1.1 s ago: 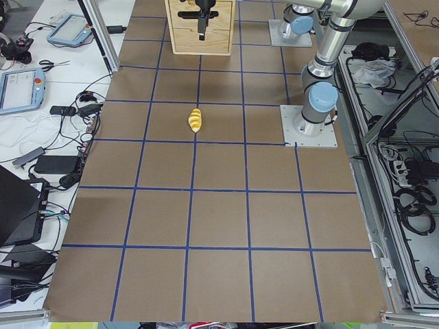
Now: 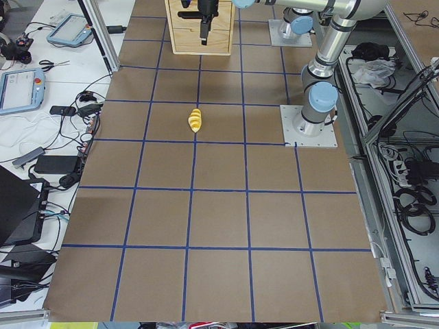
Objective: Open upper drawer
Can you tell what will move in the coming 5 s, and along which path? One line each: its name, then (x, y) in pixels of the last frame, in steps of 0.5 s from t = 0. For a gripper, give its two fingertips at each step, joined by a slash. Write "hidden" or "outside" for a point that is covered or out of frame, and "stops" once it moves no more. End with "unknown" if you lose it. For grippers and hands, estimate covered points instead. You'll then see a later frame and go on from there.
wooden upper drawer with black handle: (200, 3) (200, 3) (200, 3) (200, 3) (200, 3) (200, 3) (200, 4) (200, 4) (200, 8) (200, 13) (199, 19)
black two-finger gripper: (204, 45)/(204, 41) (202, 45)/(202, 41) (198, 38)/(198, 35) (193, 31)/(194, 28) (195, 30)/(195, 27) (198, 30)/(198, 27) (200, 32)/(200, 29) (200, 34)/(200, 31) (198, 39)/(198, 36) (196, 46)/(197, 42) (196, 51)/(197, 48)

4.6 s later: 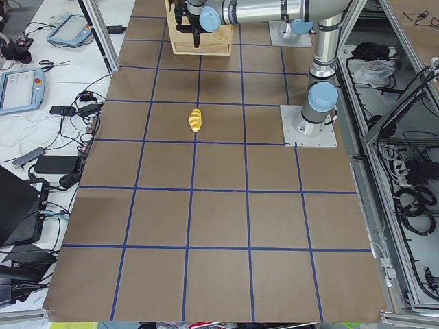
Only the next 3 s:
wooden upper drawer with black handle: (200, 15) (199, 20) (199, 25) (199, 29) stops
black two-finger gripper: (196, 47)/(197, 44) (196, 53)/(197, 49) (196, 58)/(196, 55) (196, 61)/(196, 58) (198, 60)/(198, 56) (202, 52)/(202, 49) (205, 45)/(205, 42)

